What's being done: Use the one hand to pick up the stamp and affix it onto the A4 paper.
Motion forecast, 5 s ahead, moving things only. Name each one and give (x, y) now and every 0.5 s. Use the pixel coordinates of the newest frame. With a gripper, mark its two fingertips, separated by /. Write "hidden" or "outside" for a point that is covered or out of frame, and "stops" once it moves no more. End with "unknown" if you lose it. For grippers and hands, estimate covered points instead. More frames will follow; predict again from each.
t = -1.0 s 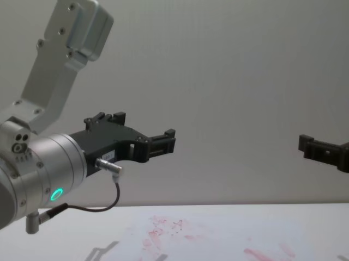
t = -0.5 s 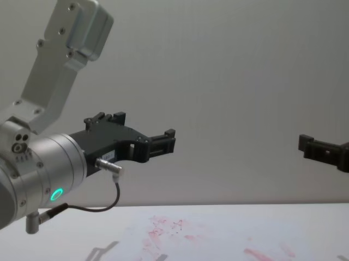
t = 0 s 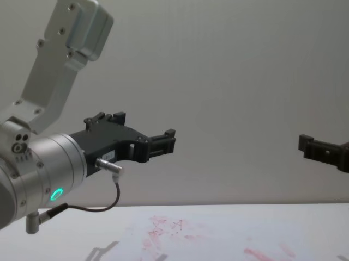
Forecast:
wooden stamp: hidden hidden hidden hidden hidden hidden hidden hidden (348, 242) (312, 221) (284, 231)
right gripper: (304, 142)/(348, 128) (322, 150)/(348, 136) outside outside outside outside outside outside outside (304, 219)/(319, 214) (276, 231)/(291, 226)

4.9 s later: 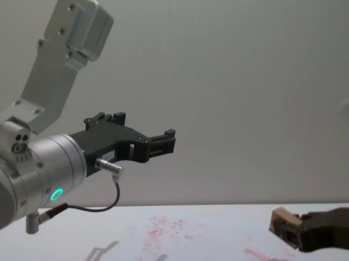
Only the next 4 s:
wooden stamp: (286, 227) (278, 250) (284, 257) (285, 260) (274, 208) (308, 196) hidden hidden hidden
right gripper: (278, 226)/(292, 221) (269, 251)/(285, 245) (276, 258)/(291, 256) (277, 260)/(292, 259) (267, 207)/(281, 205) (300, 193)/(315, 190) outside outside outside

